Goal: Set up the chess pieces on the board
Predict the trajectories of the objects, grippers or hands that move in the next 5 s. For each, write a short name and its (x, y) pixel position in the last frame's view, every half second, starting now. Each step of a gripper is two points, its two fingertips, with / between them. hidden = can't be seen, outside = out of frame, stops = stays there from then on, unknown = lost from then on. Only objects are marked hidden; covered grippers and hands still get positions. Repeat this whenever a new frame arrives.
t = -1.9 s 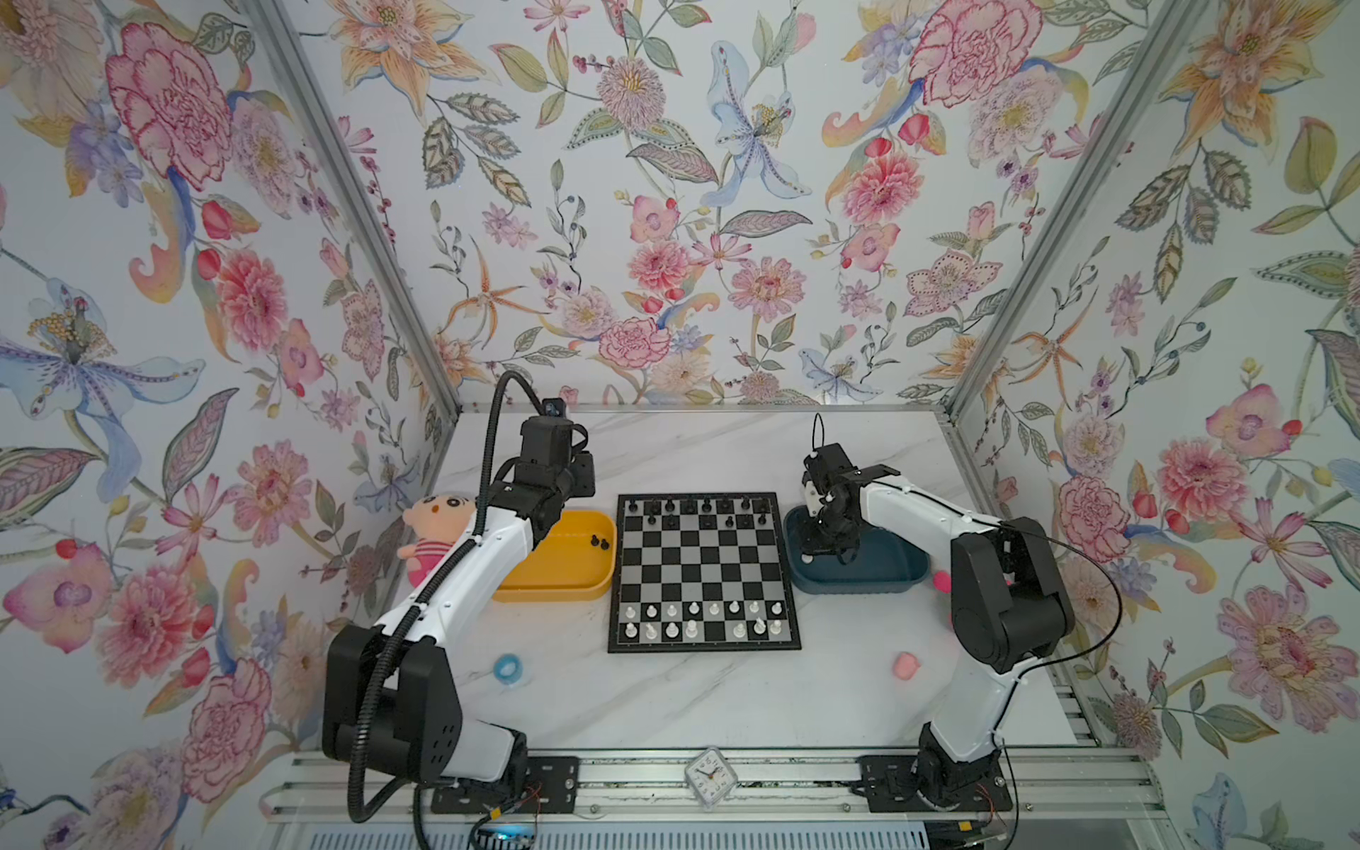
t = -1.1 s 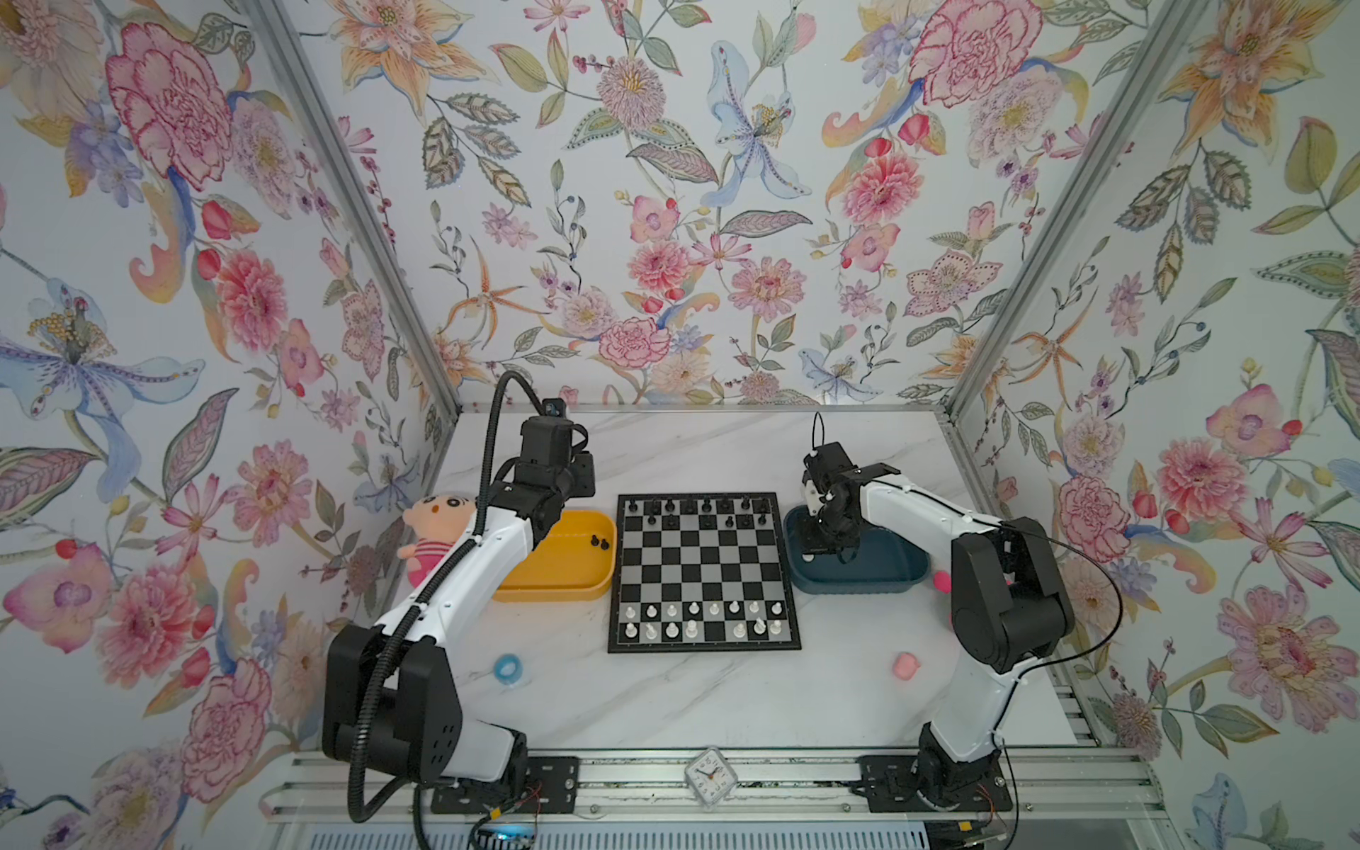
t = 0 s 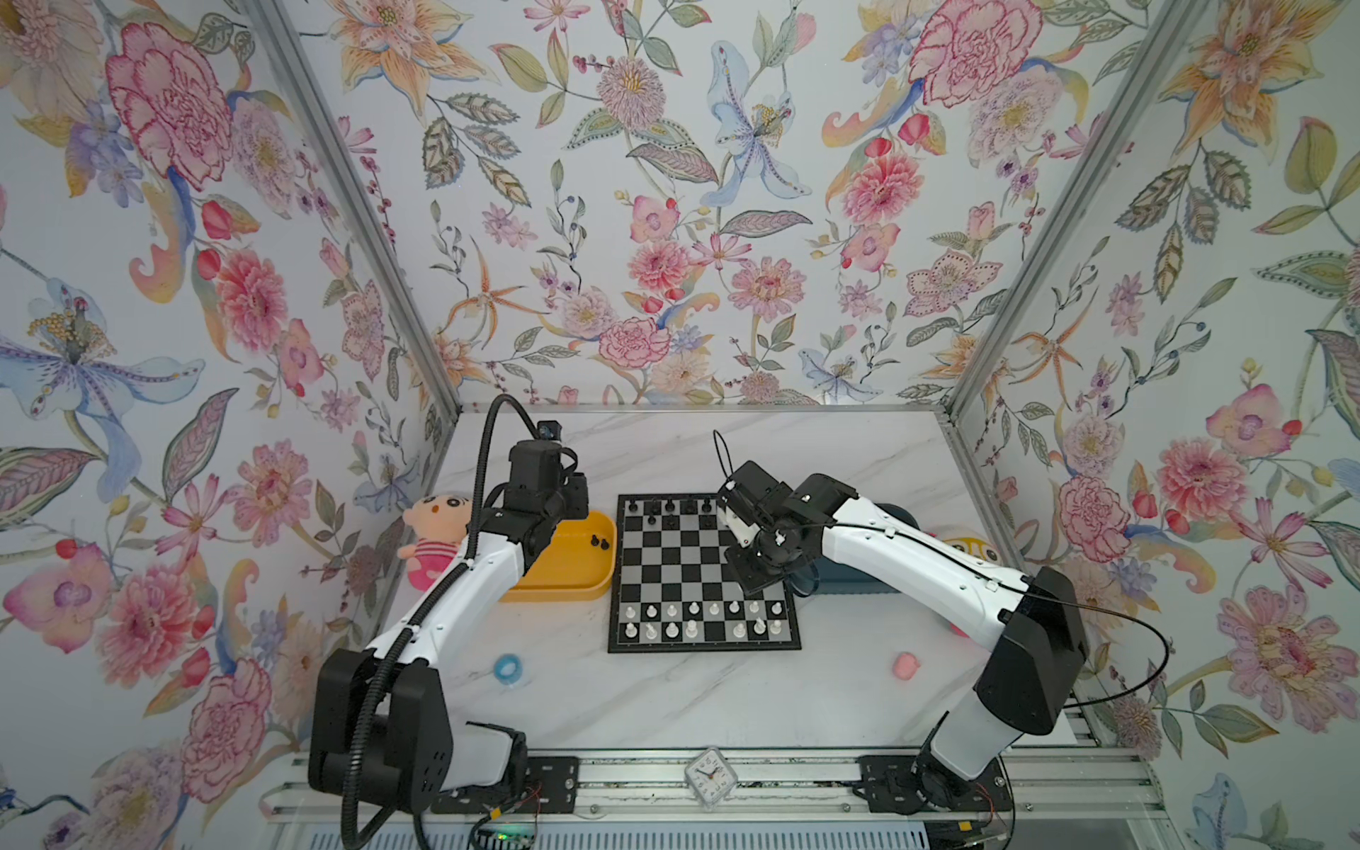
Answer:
robot's left gripper: (557, 483)/(581, 482) (556, 488)/(580, 488) (555, 489)/(579, 488) (554, 489)/(578, 489) (554, 491)/(578, 491) (553, 492)/(577, 491) (553, 492)/(578, 492) (556, 493)/(581, 493) (570, 529)/(590, 530) (579, 533)/(599, 535) (583, 534)/(599, 535)
robot's right gripper: (743, 581)/(748, 579) (723, 615)/(728, 612) (712, 622)/(717, 620) (711, 627)/(716, 624) (711, 628)/(715, 626) (707, 632)/(719, 626) (710, 609)/(724, 602) (765, 534)/(781, 531) (799, 496)/(813, 497) stops

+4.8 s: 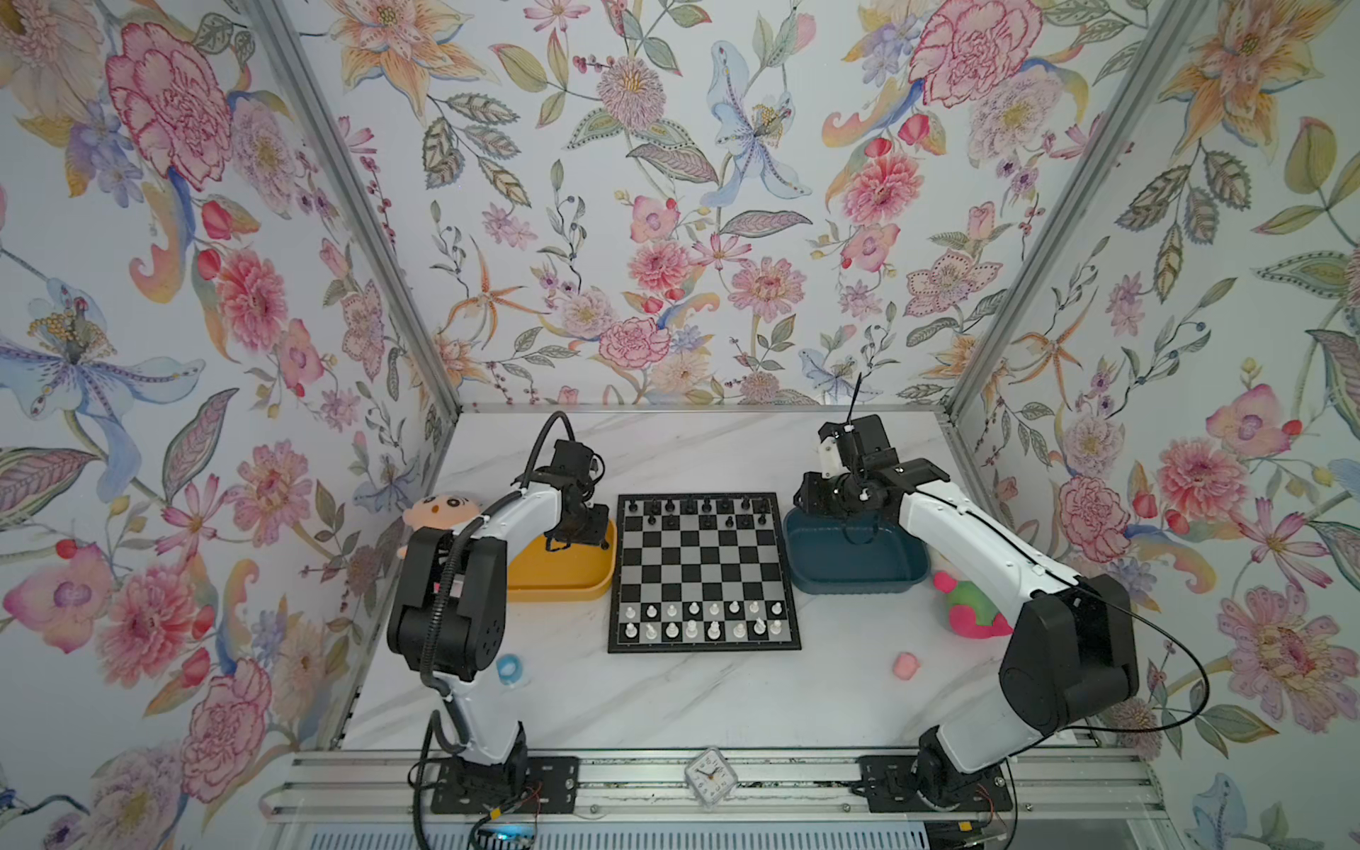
robot's left gripper: (582, 533)/(599, 535) (582, 533)/(597, 534) (585, 533)/(597, 534) (588, 536)/(598, 536) (591, 537)/(596, 537) (591, 536)/(595, 536) (583, 518)/(587, 518) (610, 496)/(614, 496) (656, 494)/(660, 496) (683, 506)/(687, 507) (687, 514)/(691, 515)

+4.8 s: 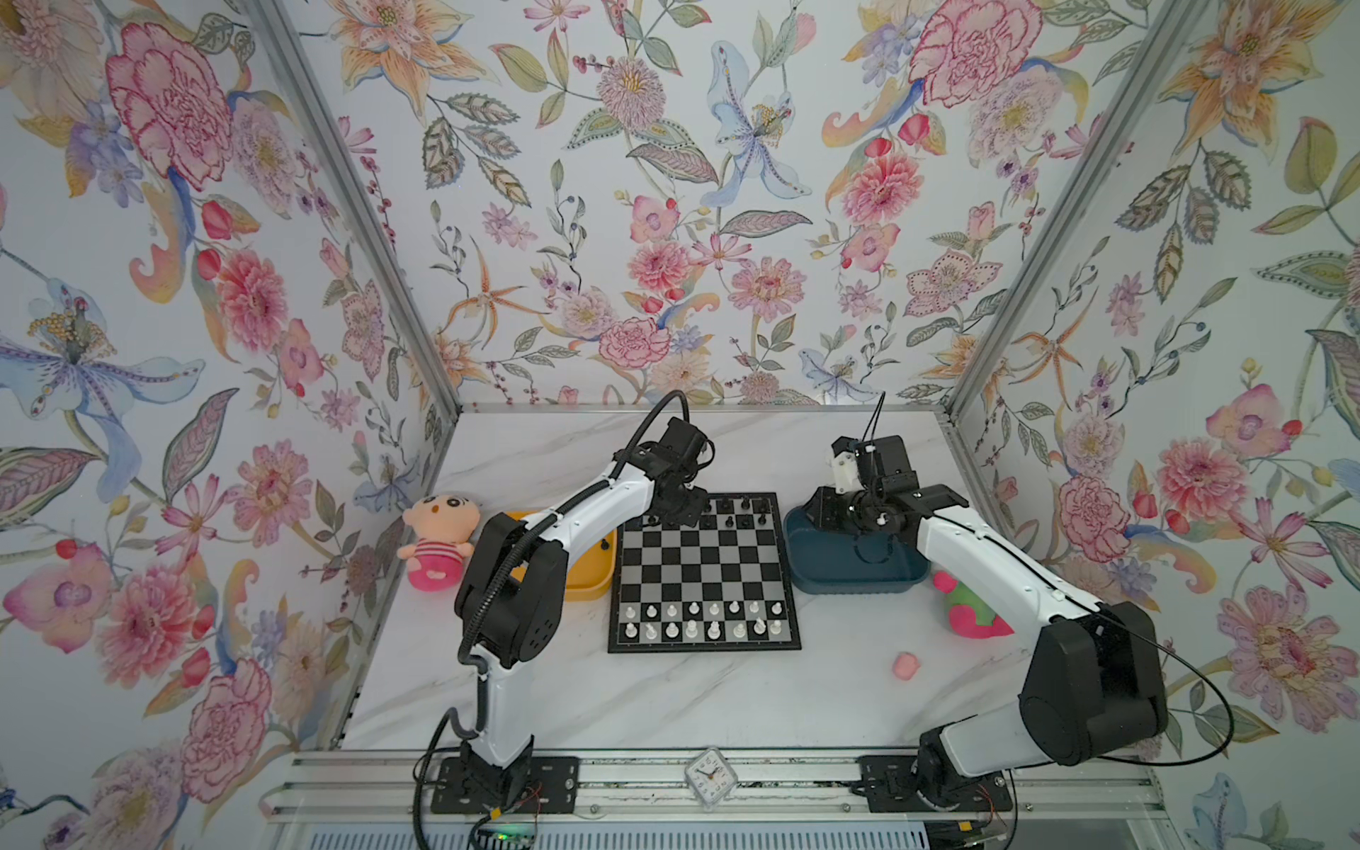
robot's left gripper: (684, 510)/(688, 512) (689, 517)/(693, 518) (690, 520)/(694, 521) (691, 519)/(695, 521) (692, 519)/(696, 520) (691, 519)/(695, 521) (688, 518)/(696, 520) (687, 517)/(697, 521) (687, 517)/(698, 521) (687, 507)/(700, 512) (686, 482)/(704, 488)

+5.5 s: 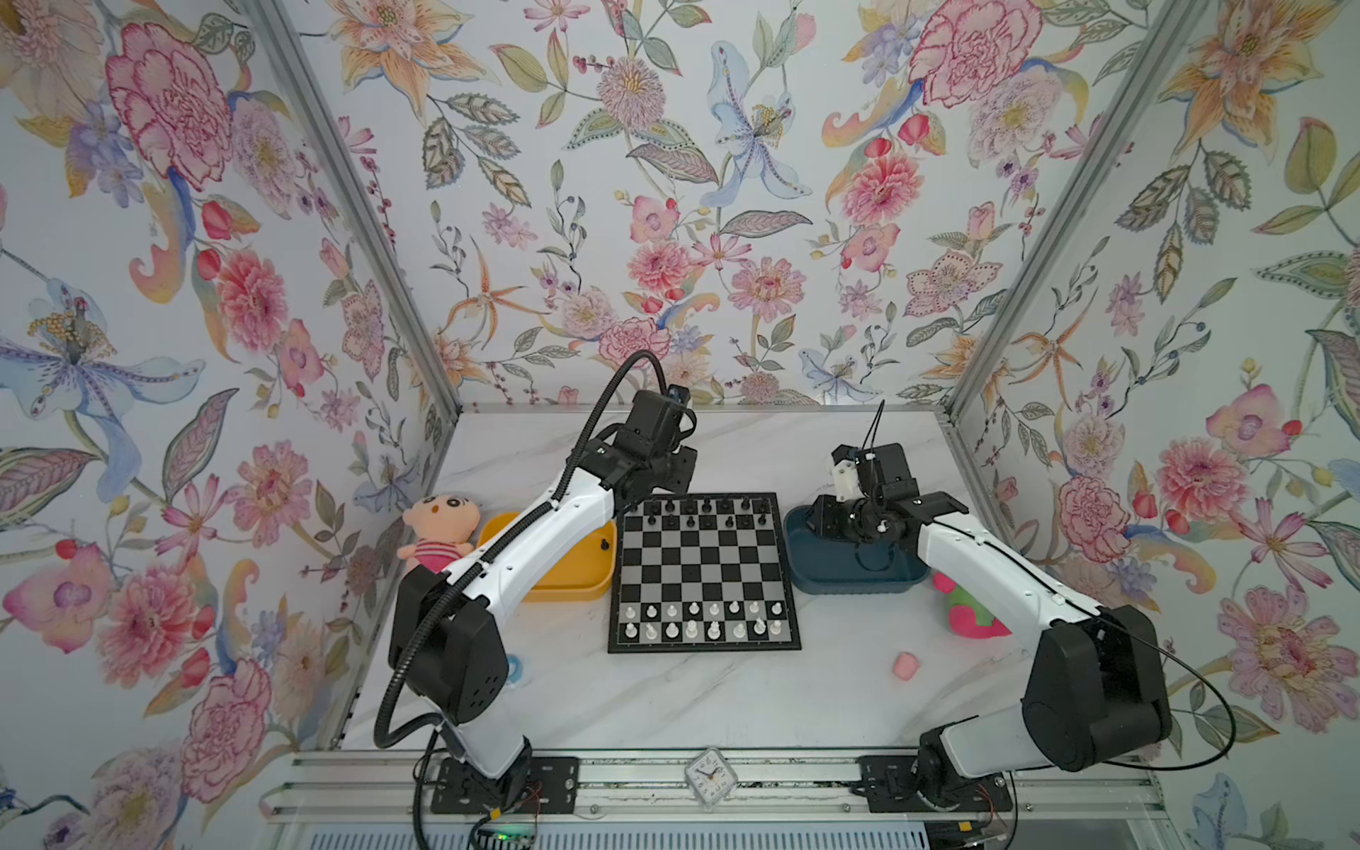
robot's left gripper: (665, 456)/(690, 463) (568, 473)/(601, 476) (552, 524)/(583, 524) (569, 534)/(596, 535) (575, 534)/(601, 534) (578, 535)/(604, 535) (583, 539)/(604, 539) (592, 535)/(610, 536) stops
robot's right gripper: (802, 520)/(814, 522) (798, 519)/(811, 520) (808, 517)/(823, 518) (815, 510)/(838, 513) (817, 481)/(868, 483) (852, 456)/(908, 471) (850, 462)/(902, 472) (844, 468)/(895, 477) stops

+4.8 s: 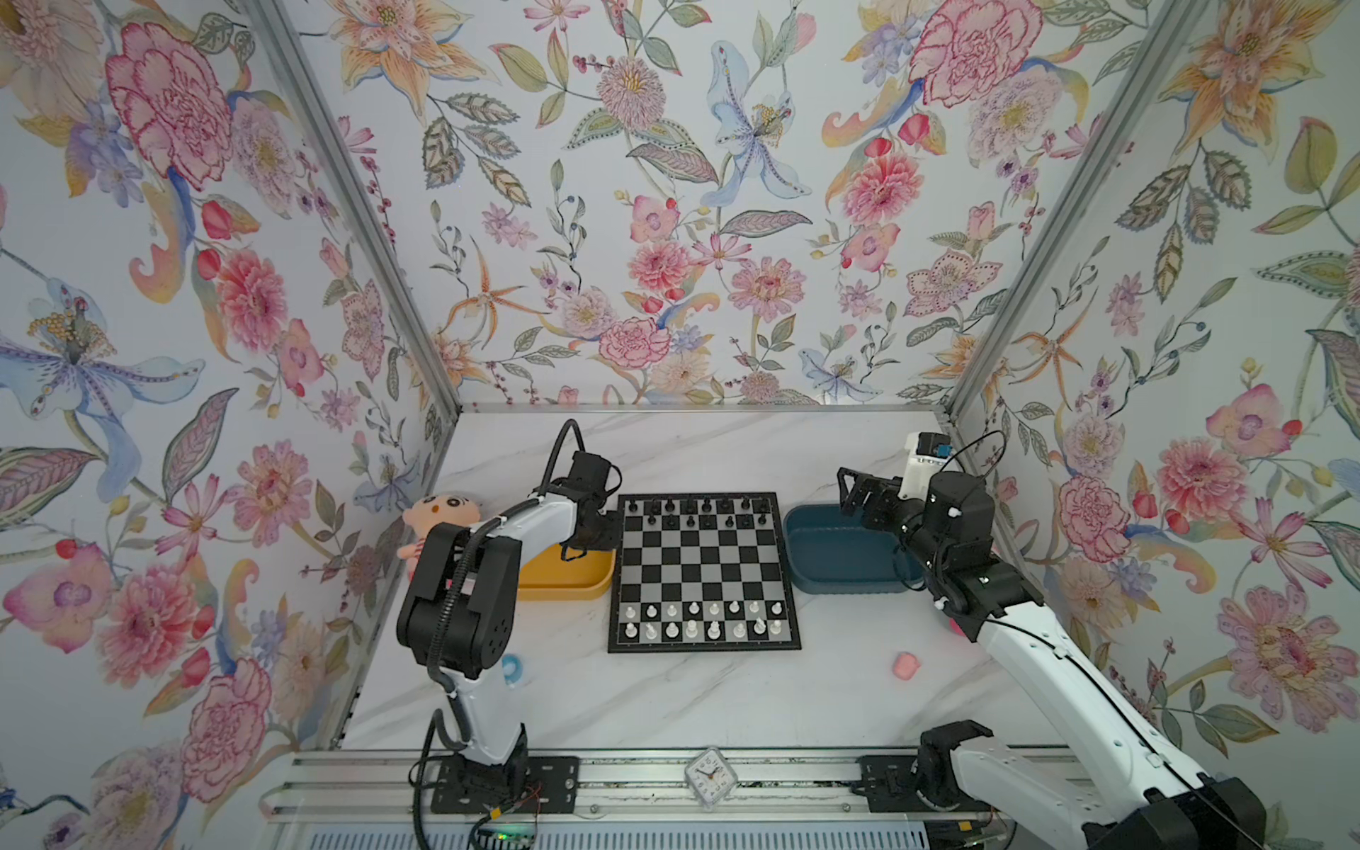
robot's left gripper: (598, 539)/(611, 539) (599, 541)/(609, 542) (601, 541)/(608, 541) (600, 538)/(604, 538) (598, 520)/(602, 520) (608, 505)/(612, 505) (629, 505)/(633, 506) (634, 514)/(638, 515) stops

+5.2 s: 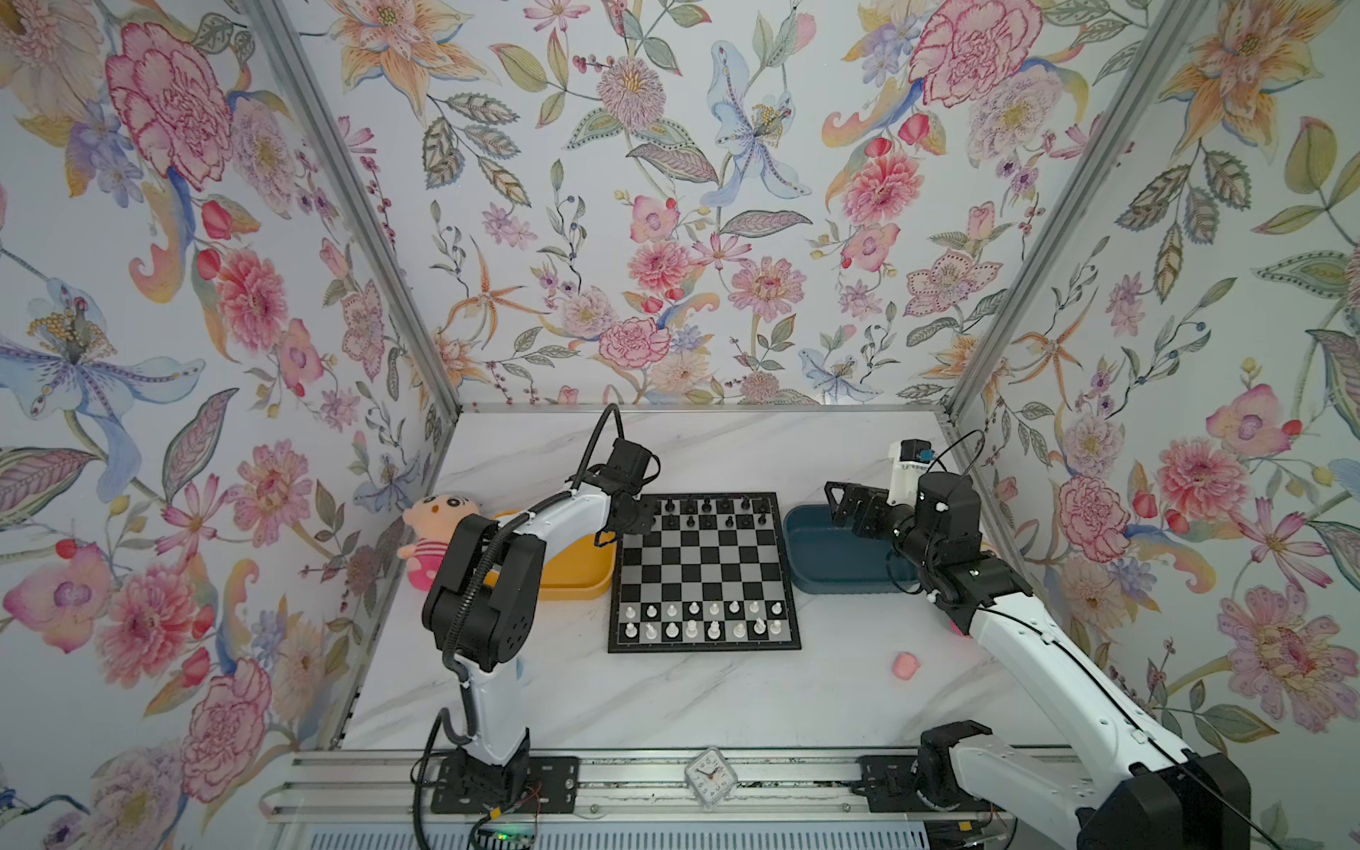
robot's left gripper: (630, 519)/(634, 519) (632, 517)/(635, 518) (634, 514)/(638, 514) (633, 516)/(637, 516) (632, 517)/(636, 518) (632, 517)/(636, 518) (631, 517)/(638, 518) (630, 517)/(639, 518) (629, 515)/(640, 517) (630, 491)/(642, 493) (593, 433)/(624, 438)

